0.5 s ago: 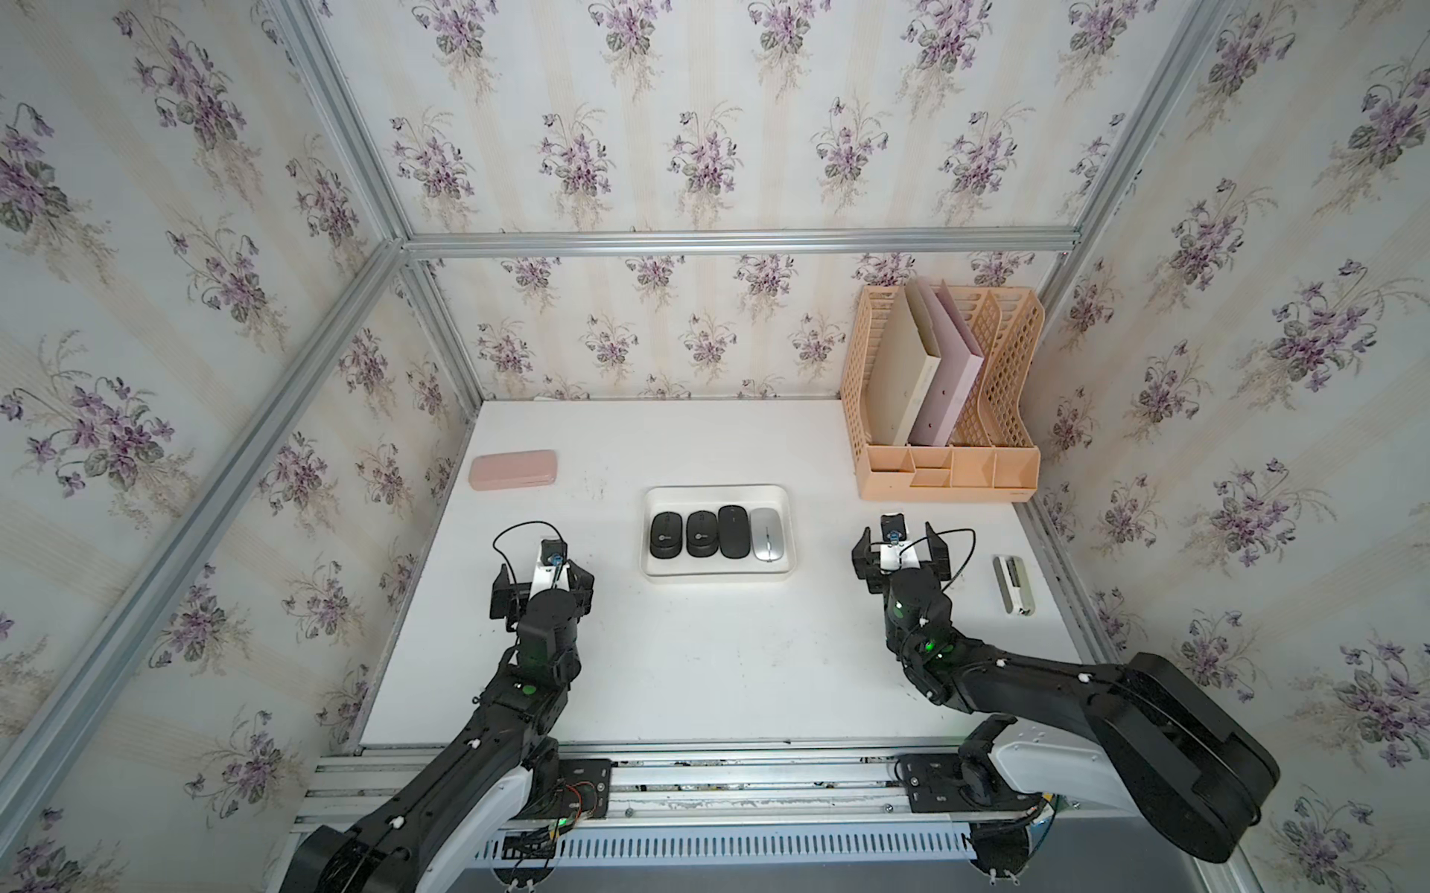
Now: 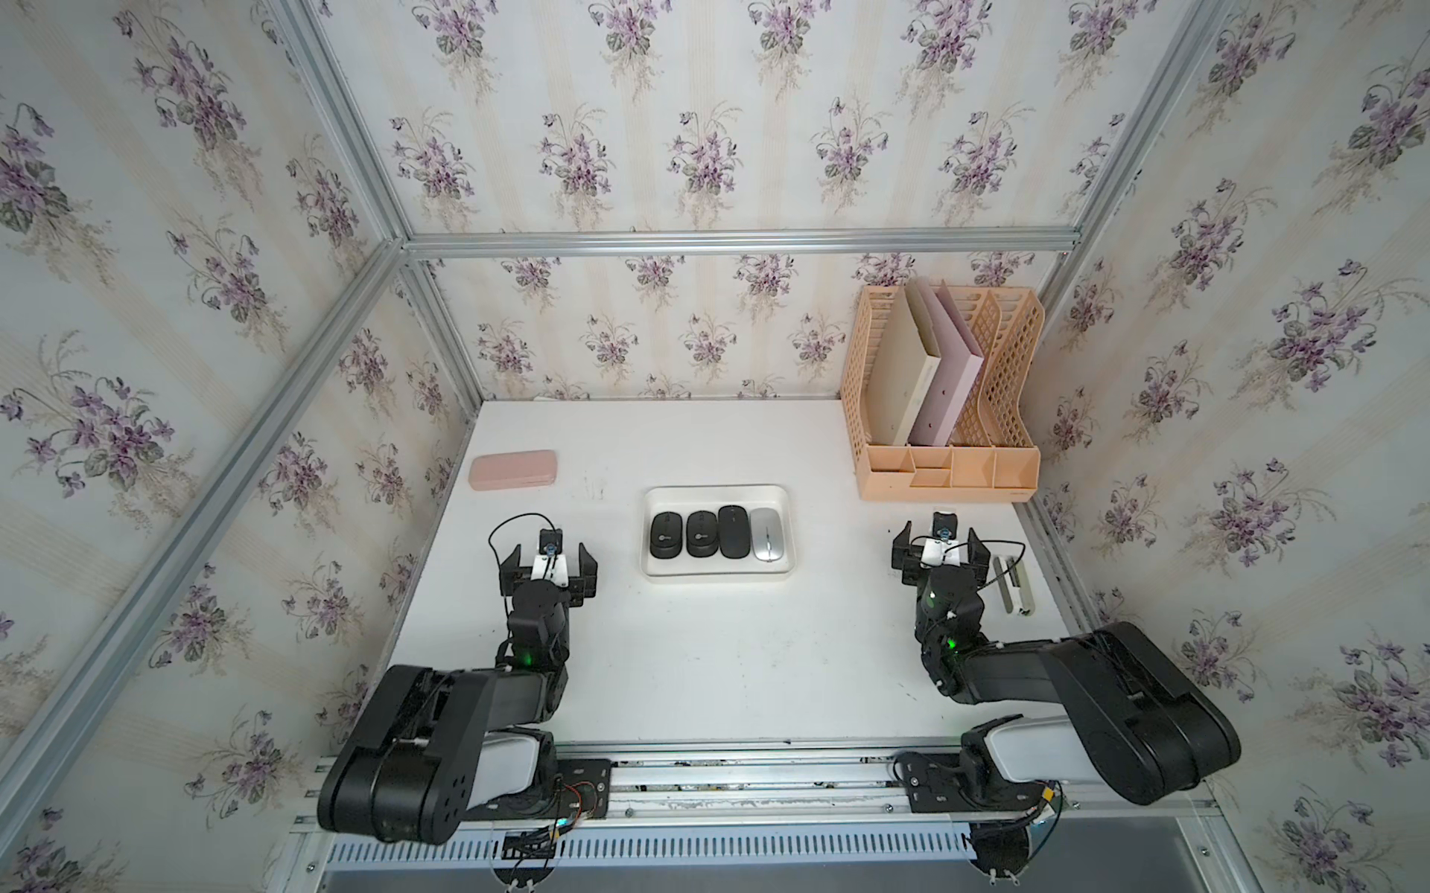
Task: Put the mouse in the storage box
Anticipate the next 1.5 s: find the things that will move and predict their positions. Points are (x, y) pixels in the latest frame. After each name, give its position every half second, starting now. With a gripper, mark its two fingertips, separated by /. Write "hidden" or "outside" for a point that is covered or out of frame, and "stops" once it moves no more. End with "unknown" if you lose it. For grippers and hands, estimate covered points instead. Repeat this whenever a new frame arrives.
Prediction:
robot's left gripper: (522, 548)/(580, 547) (552, 525)/(607, 532) (546, 510)/(600, 515) (546, 513)/(600, 517)

